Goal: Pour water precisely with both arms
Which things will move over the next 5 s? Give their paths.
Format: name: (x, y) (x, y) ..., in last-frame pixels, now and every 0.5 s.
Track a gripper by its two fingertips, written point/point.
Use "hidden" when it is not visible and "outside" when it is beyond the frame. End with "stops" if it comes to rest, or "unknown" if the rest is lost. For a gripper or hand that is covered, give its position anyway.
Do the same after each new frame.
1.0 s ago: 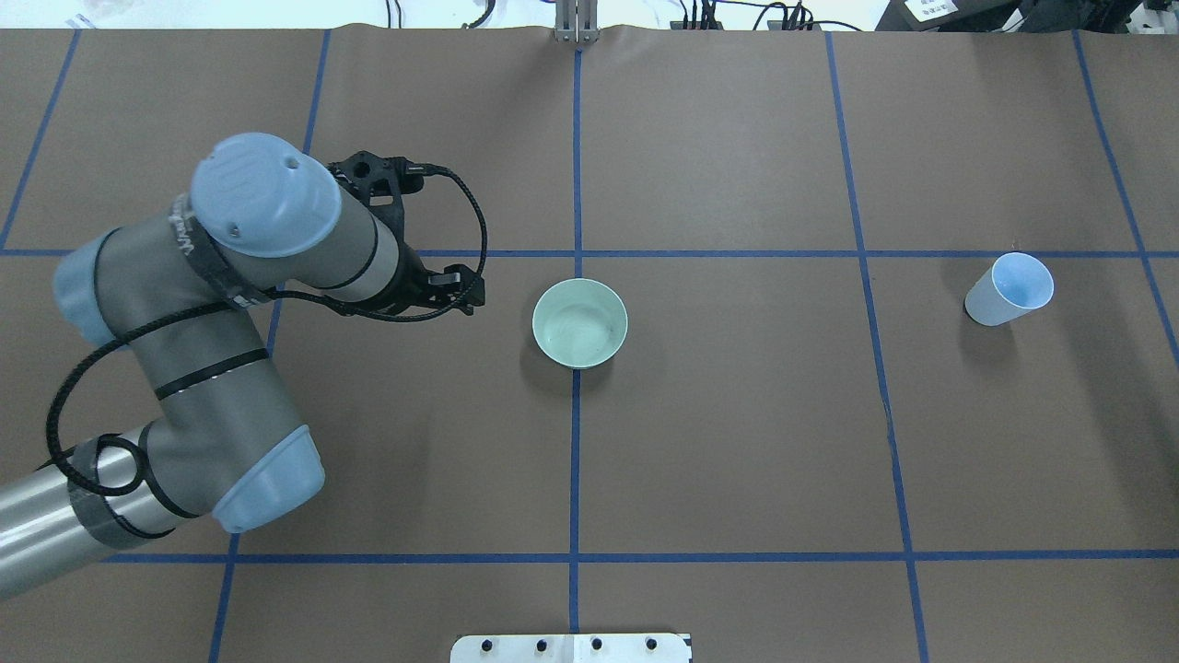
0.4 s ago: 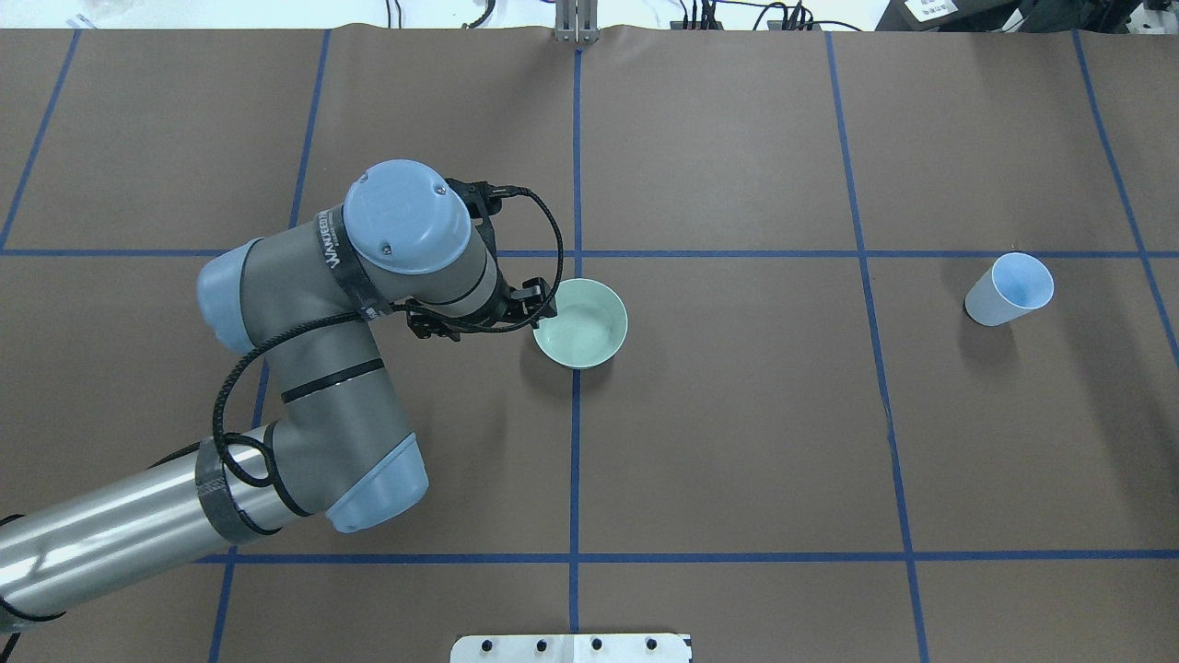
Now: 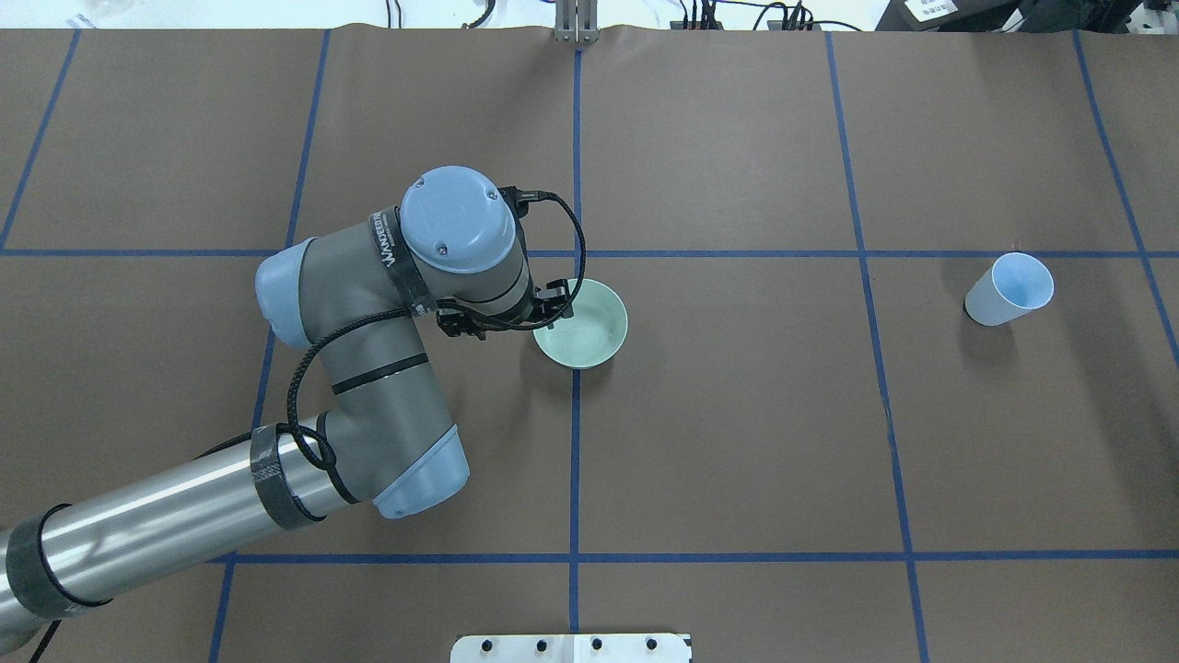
pale green bowl: (580, 324) (580, 324) (580, 324) (579, 331) (577, 308) (490, 266) (312, 273) (249, 286) (206, 300) (162, 314) (153, 317)
robot's left gripper: (485, 331)/(552, 321) (511, 333)/(552, 327) (521, 336)/(546, 333) (533, 339)/(545, 338) (537, 317)/(539, 316) (448, 263)/(450, 263) (274, 259)/(275, 259) (158, 278)/(160, 279) (128, 292)/(129, 292) (102, 278)/(122, 292) (6, 213)/(60, 240)

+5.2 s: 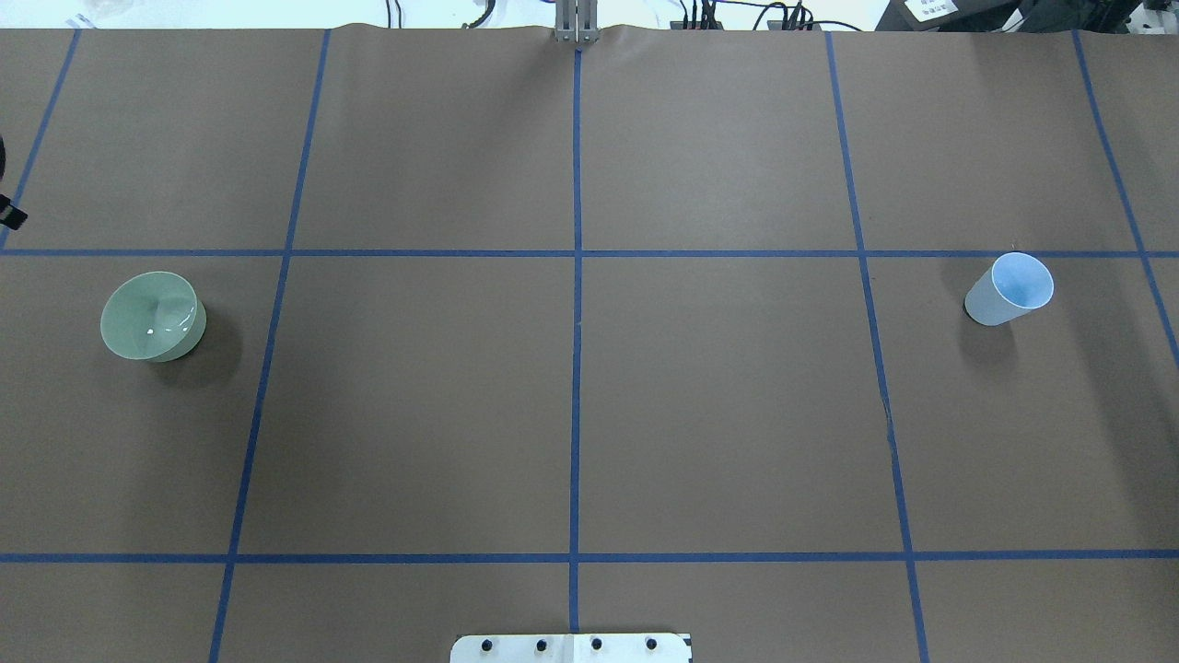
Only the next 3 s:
robot's left gripper: outside/(20, 222) outside outside outside outside stops

